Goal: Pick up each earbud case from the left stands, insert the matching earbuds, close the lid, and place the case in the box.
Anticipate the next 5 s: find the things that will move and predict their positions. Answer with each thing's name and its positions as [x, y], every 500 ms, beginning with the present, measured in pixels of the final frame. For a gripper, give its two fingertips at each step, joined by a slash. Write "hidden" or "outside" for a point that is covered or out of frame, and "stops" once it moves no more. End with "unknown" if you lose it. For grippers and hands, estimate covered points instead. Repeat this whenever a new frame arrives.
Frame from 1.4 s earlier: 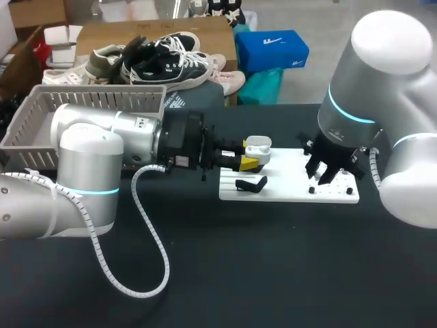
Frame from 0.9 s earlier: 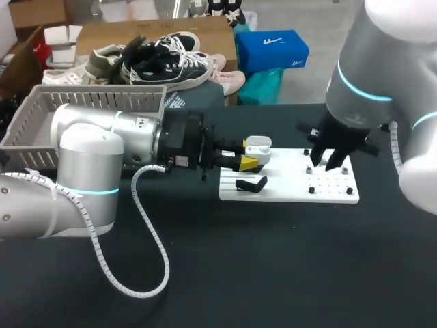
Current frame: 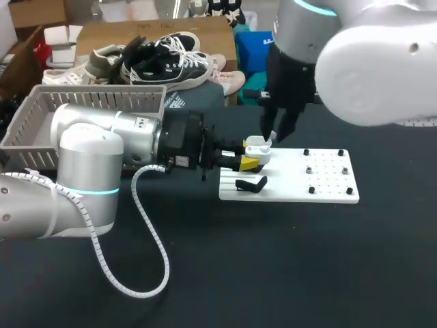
white earbud: [272, 137] [265, 138] [258, 140] [253, 141] [254, 143] [254, 144] [253, 146] stops
robot's right gripper: [269, 139]/[277, 139] [253, 140]/[260, 140] [251, 143]/[258, 143] [249, 143]/[256, 142] [251, 145]/[258, 145] [250, 146]/[257, 145] [250, 148]/[258, 148] [242, 146]/[263, 146] [258, 124]/[303, 128] [266, 128]/[308, 133] [265, 135]/[308, 138]

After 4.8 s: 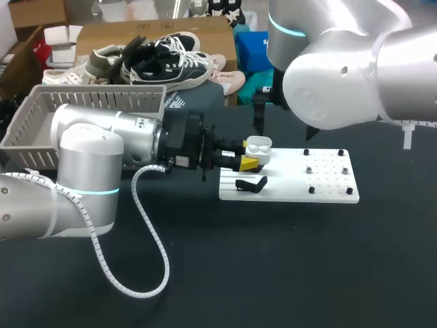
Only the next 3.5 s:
white earbud case: [258, 150] [258, 151] [258, 153] [254, 149] [227, 138] [179, 129] [143, 118] [129, 132]
robot's left gripper: [258, 152]/[257, 162] [258, 153]/[257, 162] [258, 152]/[257, 162] [256, 150]/[255, 159] [227, 137]/[227, 146] [174, 131]/[178, 138] [132, 122]/[138, 127] [116, 113]/[125, 117]
robot's right gripper: [265, 134]/[307, 137] [269, 139]/[313, 142] [275, 137]/[319, 141] [308, 141]/[352, 143] [329, 143]/[371, 147] stops

